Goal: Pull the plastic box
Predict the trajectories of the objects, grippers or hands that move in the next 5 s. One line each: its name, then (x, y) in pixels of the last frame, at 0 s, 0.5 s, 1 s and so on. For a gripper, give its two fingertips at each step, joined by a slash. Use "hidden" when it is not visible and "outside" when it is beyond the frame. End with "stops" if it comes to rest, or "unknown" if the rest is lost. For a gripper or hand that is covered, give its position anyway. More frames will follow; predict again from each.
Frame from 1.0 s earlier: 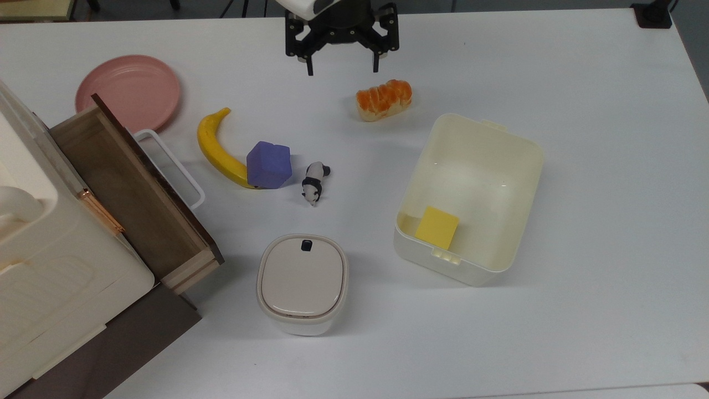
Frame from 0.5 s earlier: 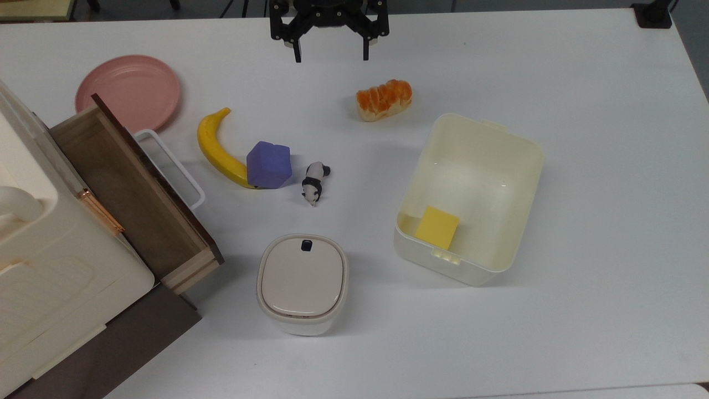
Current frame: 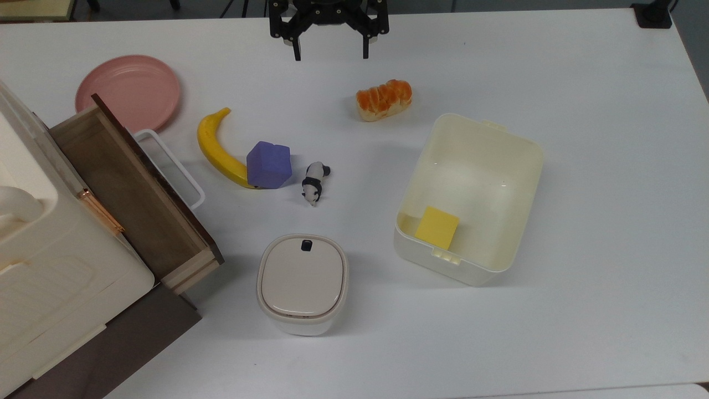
translucent cream plastic box: (470, 199) (470, 199) (470, 199) (470, 199) (470, 199) (470, 199) (470, 199) (470, 199) (470, 199) (469, 199) (445, 188)
yellow block: (436, 229) (436, 229) (436, 229) (436, 229) (436, 229) (436, 229) (436, 229) (436, 229) (436, 229) (436, 229) (415, 219)
gripper: (302, 56)/(362, 54) (302, 55)/(362, 51) (305, 65)/(359, 44) (392, 116)/(430, 82) (437, 151)/(461, 114) (439, 184)/(454, 146) (441, 187)/(456, 150) (434, 183)/(451, 144) (432, 177)/(450, 138) (425, 173)/(443, 134) (397, 158)/(416, 119)

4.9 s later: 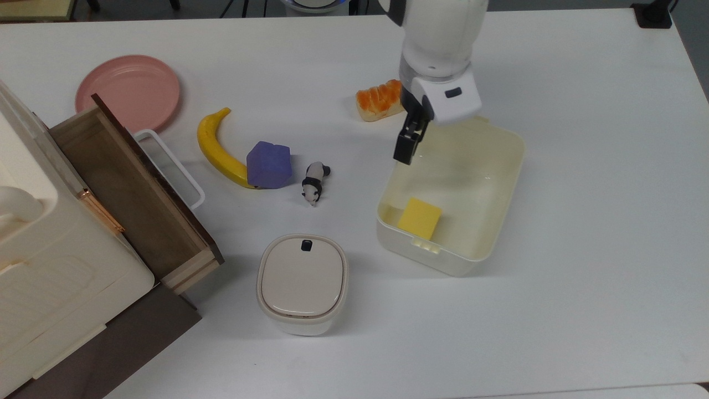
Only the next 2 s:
translucent cream plastic box: (451, 191) (428, 182) stops
yellow block: (420, 221) (400, 213) stops
gripper: (406, 161)/(425, 122) (374, 151)/(394, 113) (370, 135)/(408, 107) (308, 63)/(365, 63) (279, 44)/(337, 49)

